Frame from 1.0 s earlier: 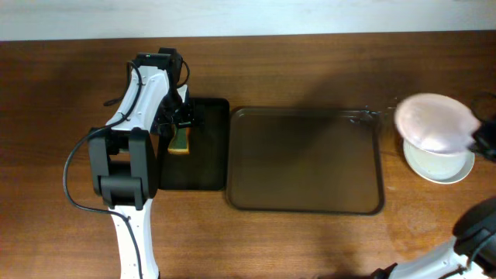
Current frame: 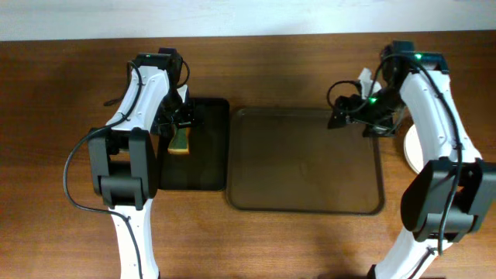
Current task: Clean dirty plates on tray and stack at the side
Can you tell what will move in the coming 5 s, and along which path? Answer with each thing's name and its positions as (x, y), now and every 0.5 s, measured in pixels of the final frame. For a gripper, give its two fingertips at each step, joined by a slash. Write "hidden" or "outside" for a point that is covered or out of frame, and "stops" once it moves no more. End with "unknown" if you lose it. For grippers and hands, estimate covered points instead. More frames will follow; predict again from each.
robot's left gripper: (170, 136)/(203, 131) (170, 136)/(203, 131) (170, 136)/(203, 131) (170, 136)/(203, 131) (170, 136)/(203, 131) (170, 136)/(203, 131) (100, 91)/(149, 83) (84, 149)/(137, 148) (113, 168)/(158, 168) (127, 180)/(167, 176) (127, 180)/(167, 176)
robot's right gripper: (331, 126)/(363, 134) (334, 119)/(369, 123) (424, 159)/outside (339, 174)/(380, 165) (335, 178)/(375, 169) stops

